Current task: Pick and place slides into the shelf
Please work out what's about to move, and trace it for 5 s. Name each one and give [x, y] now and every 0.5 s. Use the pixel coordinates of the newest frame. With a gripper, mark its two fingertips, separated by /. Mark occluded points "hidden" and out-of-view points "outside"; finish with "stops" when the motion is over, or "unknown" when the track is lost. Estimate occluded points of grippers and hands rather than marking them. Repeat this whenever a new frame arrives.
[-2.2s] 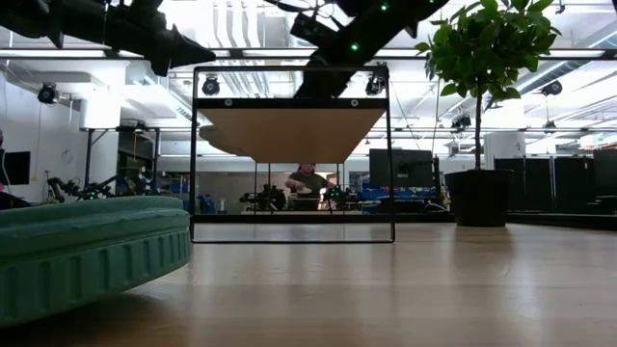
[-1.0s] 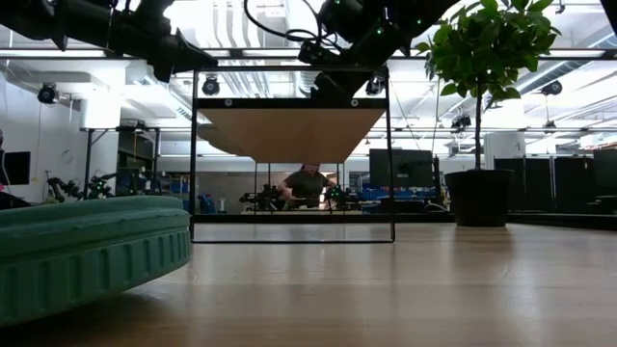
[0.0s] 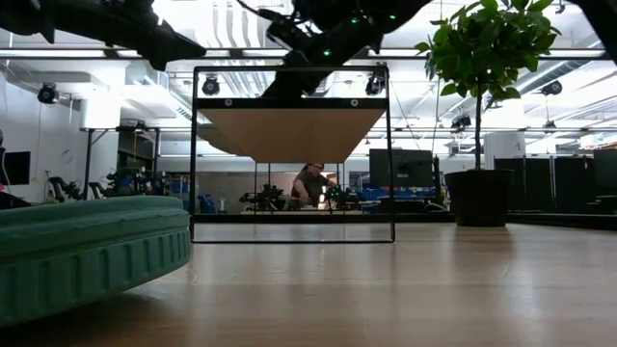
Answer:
robot's right gripper: [257, 105]/[257, 105] [244, 127]/[244, 127] [238, 120]/[238, 120] [237, 119]/[237, 119] [231, 117]/[231, 117] [234, 124]/[234, 124] [237, 124]/[237, 124] [233, 116]/[233, 116] [269, 52]/[269, 52] outside [389, 9]/[389, 9]

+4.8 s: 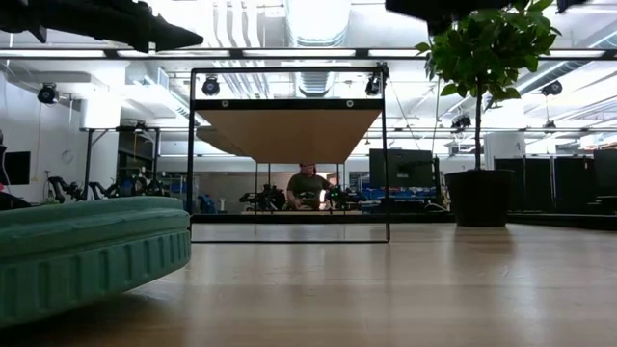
robot's left gripper: [202, 41]/[202, 41] [218, 45]/[217, 45] [199, 68]/[196, 54] [93, 107]/[93, 75] [10, 111]/outside outside outside outside outside outside outside
robot's right gripper: [385, 3]/[385, 3] [384, 41]/[384, 41] [383, 32]/[383, 32] [386, 40]/[386, 40] [386, 40]/[386, 40] [386, 40]/[386, 40] [386, 38]/[386, 38] [386, 39]/[386, 39] stops

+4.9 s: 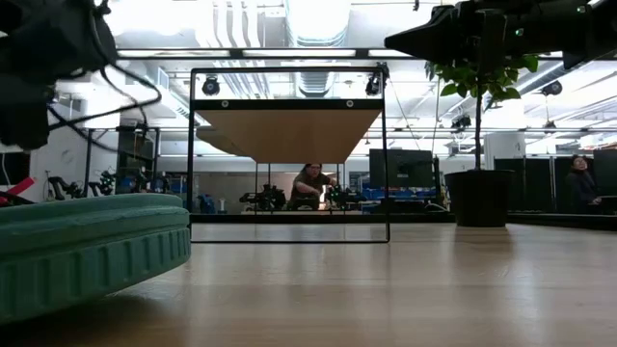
green slide sandal: hidden hidden [8, 94] [45, 79] [101, 54] [207, 22] [309, 5] [339, 1] [335, 0] hidden hidden
green slide sandal: [85, 253] [94, 253] [102, 253] stops
robot's left gripper: outside outside outside [48, 11]/[48, 11] outside outside outside outside outside outside outside
robot's right gripper: [385, 44]/[385, 44] [385, 42]/[385, 42] [385, 42]/[385, 42] [385, 42]/[385, 42] [385, 42]/[385, 42] [384, 39]/[384, 39] [385, 36]/[385, 36] outside outside outside outside

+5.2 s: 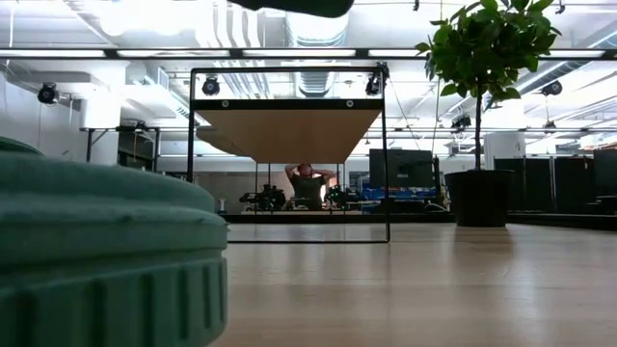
green slide sandal: [291, 2] [306, 1] [313, 1] [313, 0] [308, 2] [297, 0] [300, 0] [294, 0] [291, 0] [284, 1] [269, 2]
robot's left gripper: outside outside outside outside outside outside outside/[250, 2] outside/[264, 13] outside/[269, 1] outside [264, 4]/[264, 7]

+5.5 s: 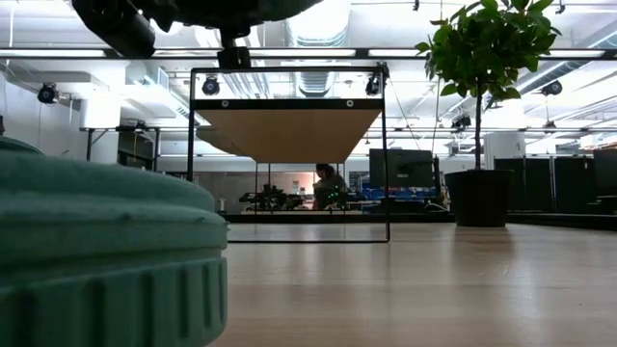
green slide sandal: [253, 4] [275, 16] [297, 28] [294, 20] [314, 22] [316, 23] [317, 22] [319, 22] [318, 21] [325, 5] [361, 0]
robot's left gripper: [255, 22]/[256, 24] [247, 29]/[248, 31] [247, 43]/[247, 45] [248, 36]/[248, 38] [262, 40]/[262, 42] [264, 39]/[265, 40] [265, 39]/[265, 40] [268, 37]/[268, 38] [266, 31]/[267, 36] outside outside
robot's right gripper: outside outside outside outside outside outside [348, 20]/outside [347, 26]/[342, 10] [343, 22]/[342, 19] [344, 7]/[343, 5] outside

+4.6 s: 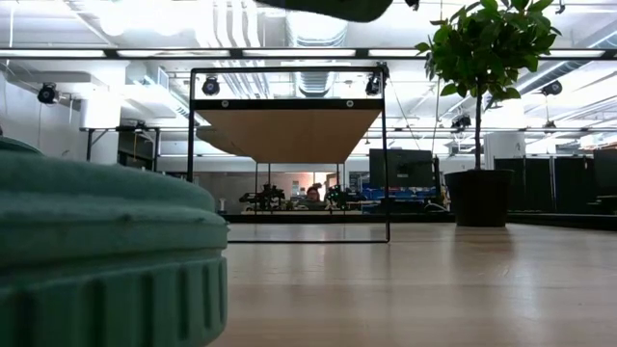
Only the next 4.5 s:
green slide sandal: [326, 2] [363, 1] [371, 5] [372, 8] hidden hidden hidden hidden hidden hidden

